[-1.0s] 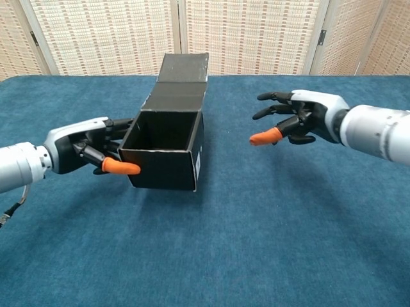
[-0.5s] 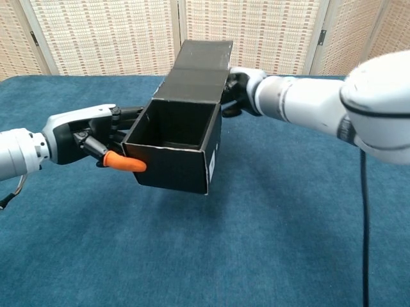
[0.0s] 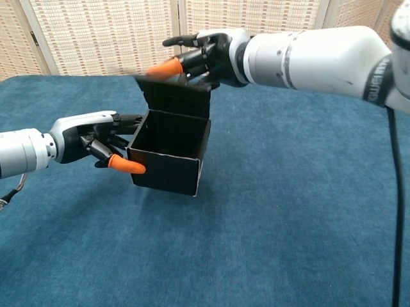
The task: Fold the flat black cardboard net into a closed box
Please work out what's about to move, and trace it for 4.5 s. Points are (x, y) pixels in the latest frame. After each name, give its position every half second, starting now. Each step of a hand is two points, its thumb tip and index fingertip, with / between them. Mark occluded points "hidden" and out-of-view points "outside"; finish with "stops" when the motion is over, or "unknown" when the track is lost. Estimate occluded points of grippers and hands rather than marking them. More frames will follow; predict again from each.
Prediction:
black cardboard box: (171, 141) (168, 151) (169, 160) (174, 169) (176, 172) (173, 170) (172, 167) (174, 167) stops
left robot hand: (144, 170)/(147, 119) (146, 172)/(146, 123) (145, 181)/(146, 131) (135, 198)/(148, 141) (103, 180)/(132, 121) (86, 163)/(117, 103) (80, 159)/(111, 98) (64, 148)/(92, 85) (27, 125)/(47, 55) outside
right robot hand: (148, 72)/(163, 44) (163, 127)/(154, 72) (174, 162)/(150, 91) (179, 169)/(153, 99) (188, 178)/(154, 115) (190, 182)/(160, 129) (187, 175)/(166, 136) (213, 149)/(193, 110) (293, 96)/(268, 19) outside

